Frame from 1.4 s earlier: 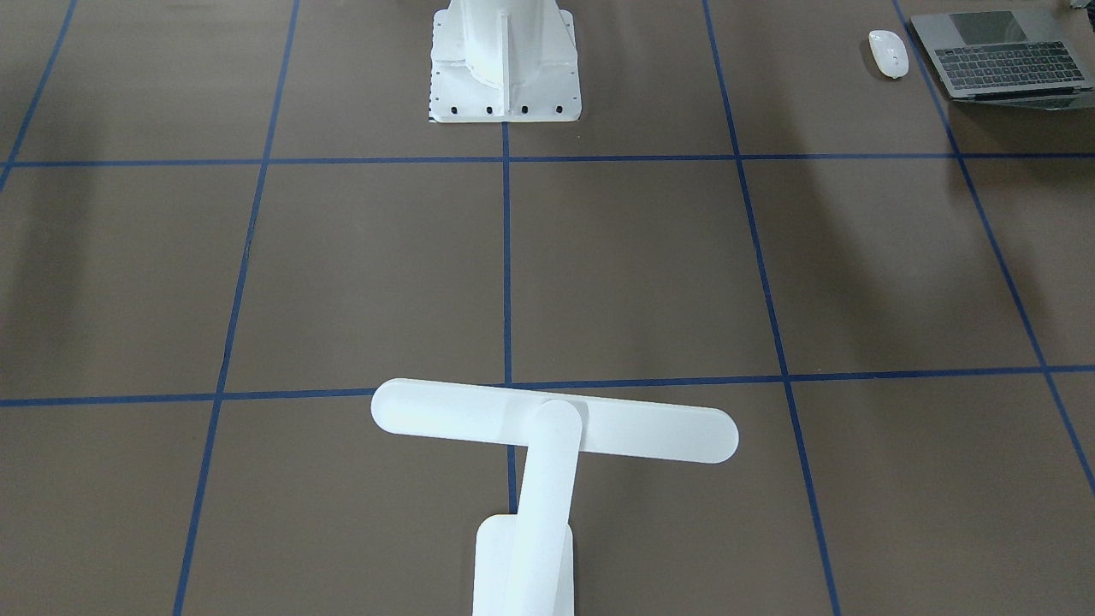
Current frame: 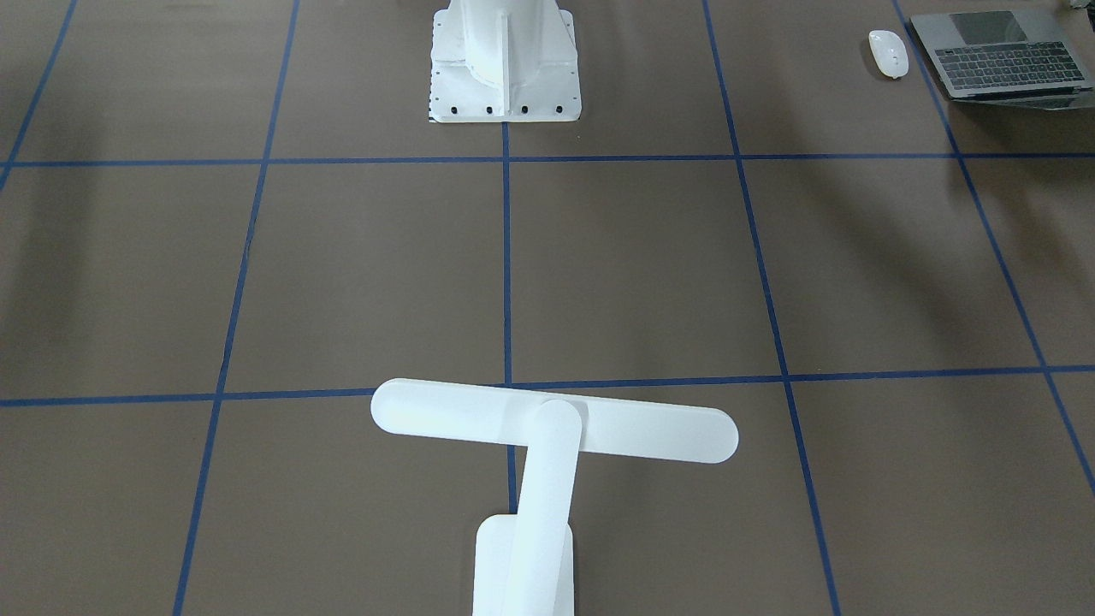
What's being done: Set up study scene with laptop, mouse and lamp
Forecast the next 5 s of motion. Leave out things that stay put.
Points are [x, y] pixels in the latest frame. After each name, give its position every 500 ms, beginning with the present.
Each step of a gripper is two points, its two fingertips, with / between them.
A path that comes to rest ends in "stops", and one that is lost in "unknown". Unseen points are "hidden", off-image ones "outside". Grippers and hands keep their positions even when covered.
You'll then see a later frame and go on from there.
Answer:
grey open laptop: [1008, 60] [1011, 58] [1014, 56] [1022, 68] [1036, 95] [1058, 114] [1057, 136] [1001, 160] [922, 171] [847, 170] [776, 158]
robot's left gripper: outside outside outside outside outside outside outside outside [1016, 136]/[1017, 141] [884, 140]/[885, 145] [794, 127]/[794, 131]

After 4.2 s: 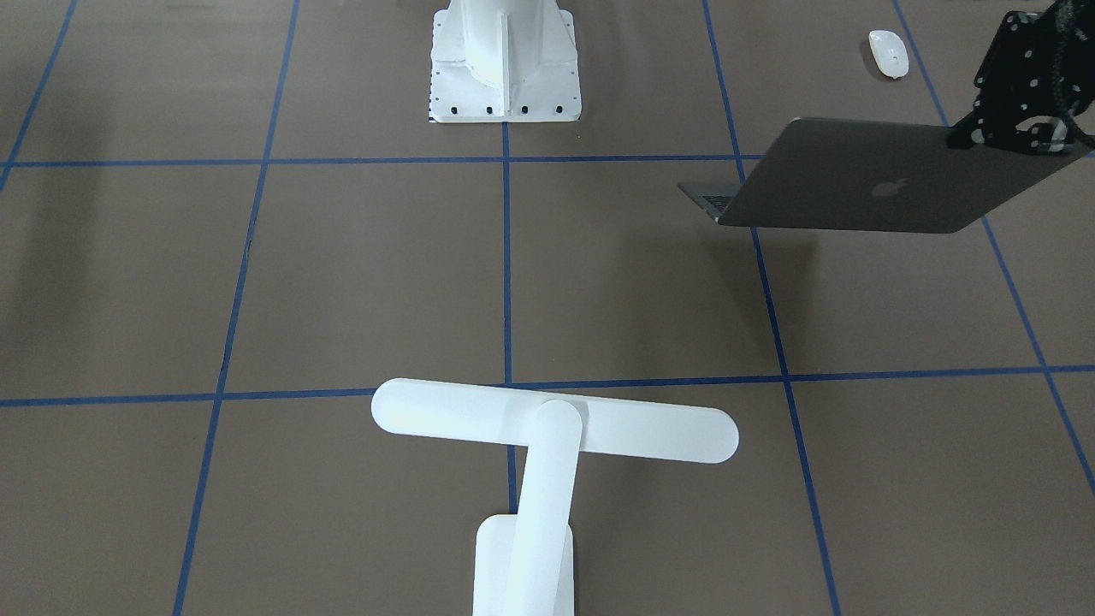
grey open laptop: [886, 176] [815, 165] [744, 153] [684, 147] [673, 168] [661, 189] [657, 209] [654, 230] [652, 248] [652, 261] [652, 273]
robot's left gripper: [954, 140]/[954, 144] [838, 136]/[839, 140] [761, 120]/[761, 125] [712, 118]/[712, 122] [703, 145]/[703, 149] [698, 176]/[698, 180] [691, 210]/[691, 214] [688, 247]/[688, 250] [696, 288]/[696, 292] [699, 318]/[699, 321] [702, 326]/[702, 329]

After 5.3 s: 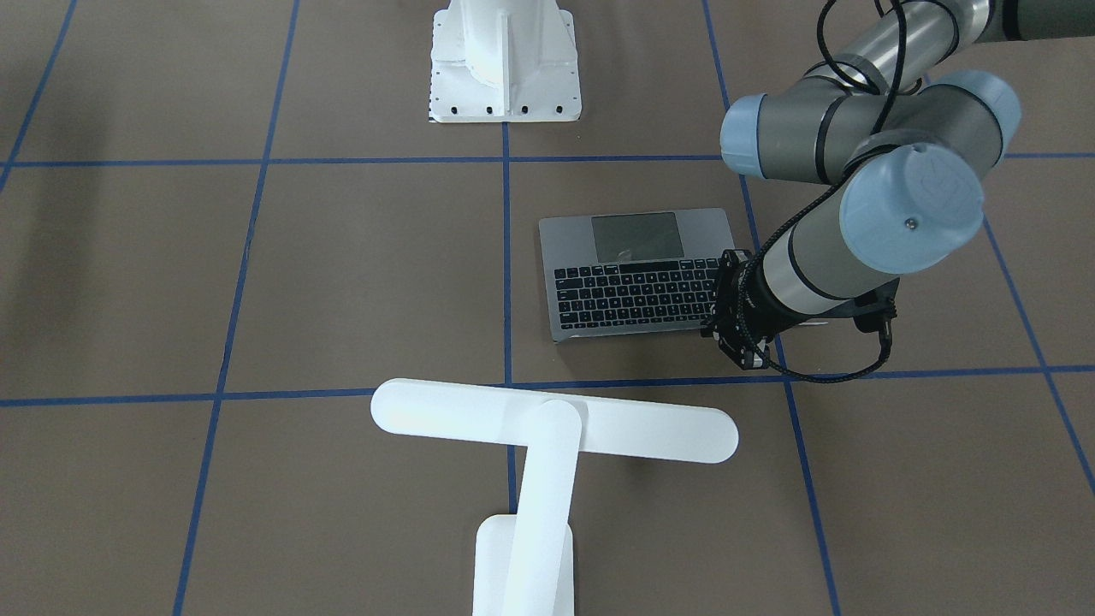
robot's left gripper: [708, 328]/[709, 332] [712, 310]/[713, 316] [706, 275]/[713, 334] [722, 257]/[728, 329] [762, 253]/[755, 319] [786, 257]/[763, 314] [827, 230]/[791, 273] [849, 216]/[808, 252] [866, 219]/[816, 247] [911, 191]/[849, 201] [925, 182]/[863, 190]

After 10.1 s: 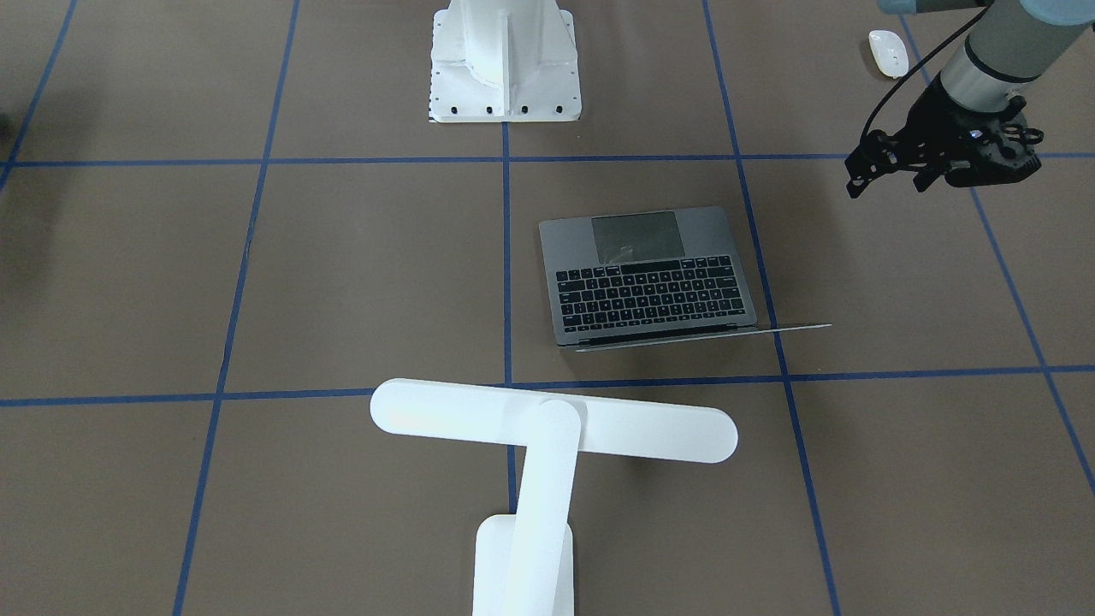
black mouse pad: hidden [3, 151] [41, 168] [93, 186] [183, 191] [272, 197] [324, 215] [357, 241] [381, 258] [392, 262] [402, 266]
robot's left gripper: [915, 188]/[853, 193] [916, 192]/[854, 198] [918, 194]/[857, 200] [922, 204]/[860, 209] [927, 211]/[865, 215] [934, 219]/[872, 221] [934, 225]/[872, 227] [936, 237]/[875, 239] [938, 243]/[878, 246] stops
robot's right gripper: outside outside [10, 157]/[10, 157] [89, 157]/[89, 158] [224, 143]/[224, 144] [297, 167]/[297, 167] [332, 232]/[331, 232] [376, 259]/[376, 259] [406, 260]/[406, 260] [417, 272]/[417, 272] [431, 287]/[431, 287]

